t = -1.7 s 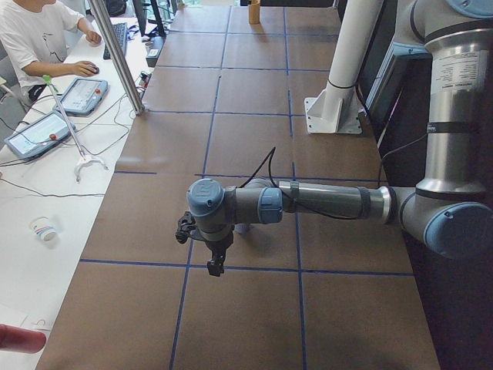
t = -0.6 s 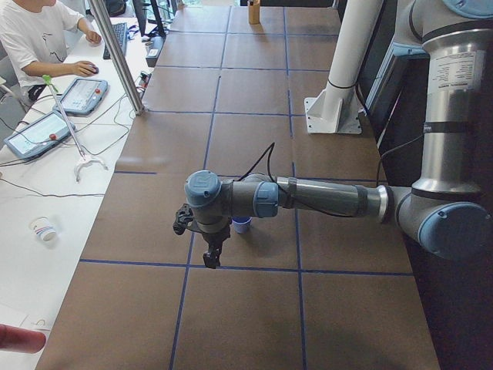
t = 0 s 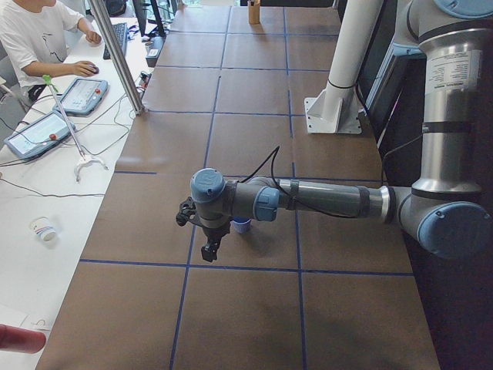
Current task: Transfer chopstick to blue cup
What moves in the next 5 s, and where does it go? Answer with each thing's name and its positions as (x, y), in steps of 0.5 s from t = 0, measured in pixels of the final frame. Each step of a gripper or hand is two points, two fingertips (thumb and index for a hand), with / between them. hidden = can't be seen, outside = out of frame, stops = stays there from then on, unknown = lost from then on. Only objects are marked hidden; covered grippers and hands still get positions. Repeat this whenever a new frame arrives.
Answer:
blue cup: (242, 220) (242, 220) (242, 220) (242, 220) (242, 206) (243, 165) (245, 124) (246, 103) stops
robot's left gripper: (215, 257)/(227, 233) (217, 245)/(231, 224) (224, 234)/(236, 214) (231, 231)/(239, 218) (234, 214)/(234, 213) (229, 159)/(230, 158) (248, 116)/(248, 115) (250, 106)/(250, 105) (252, 108)/(252, 107) (252, 106)/(251, 98) (255, 109)/(253, 94)

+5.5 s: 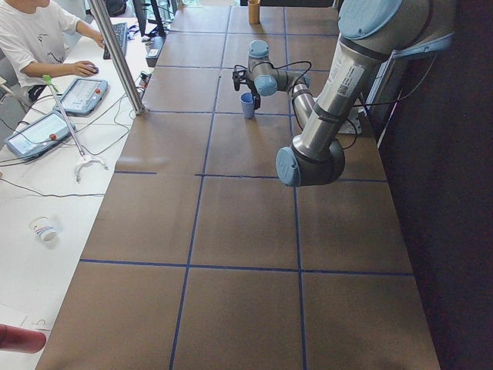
pink chopstick: hidden hidden hidden hidden hidden hidden (248, 8) (250, 18) (252, 32) hidden hidden
hand on the left: (92, 66)/(99, 69) (92, 66)/(99, 69) (92, 66)/(99, 69) (89, 60)/(95, 64) (85, 51)/(91, 57) (81, 43)/(87, 49) (46, 11)/(45, 10) (42, 3)/(42, 0) (48, 4)/(52, 0) (52, 13)/(57, 11) (55, 26)/(60, 24)
robot's left gripper: (256, 109)/(254, 94) (256, 110)/(254, 95) (257, 110)/(254, 95) (257, 109)/(254, 94) (257, 109)/(255, 94) (257, 111)/(255, 95) (255, 109)/(253, 94) (247, 109)/(244, 93) (244, 112)/(242, 96) stops
robot's right gripper: outside outside outside outside outside outside outside (252, 0)/(253, 0) (254, 26)/(254, 26) (252, 45)/(253, 45) (249, 54)/(250, 54)

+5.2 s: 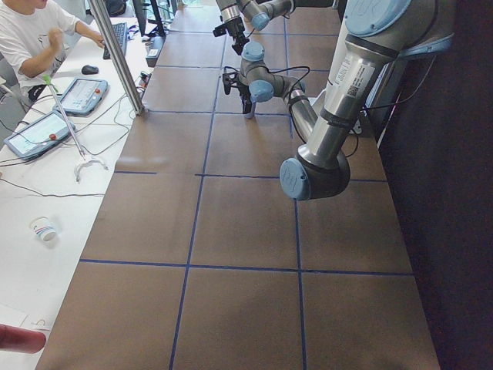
hand on the left: (56, 32)/(62, 31) outside outside outside outside outside outside outside outside outside (33, 3)/(31, 0)
robot's left gripper: (245, 113)/(242, 97) (245, 113)/(242, 97) (242, 118)/(239, 101) (236, 138)/(237, 121) (229, 176)/(236, 159) (223, 217)/(234, 197) (205, 242)/(218, 218) (200, 240)/(212, 215) (200, 248)/(210, 222) (209, 258)/(216, 231) (214, 252)/(219, 225)
robot's right gripper: (247, 63)/(248, 63) (247, 79)/(251, 77) (238, 45)/(247, 44) (237, 25)/(244, 24) (247, 13)/(248, 9) (255, 4)/outside (255, 1)/outside (254, 1)/outside (252, 1)/outside stops

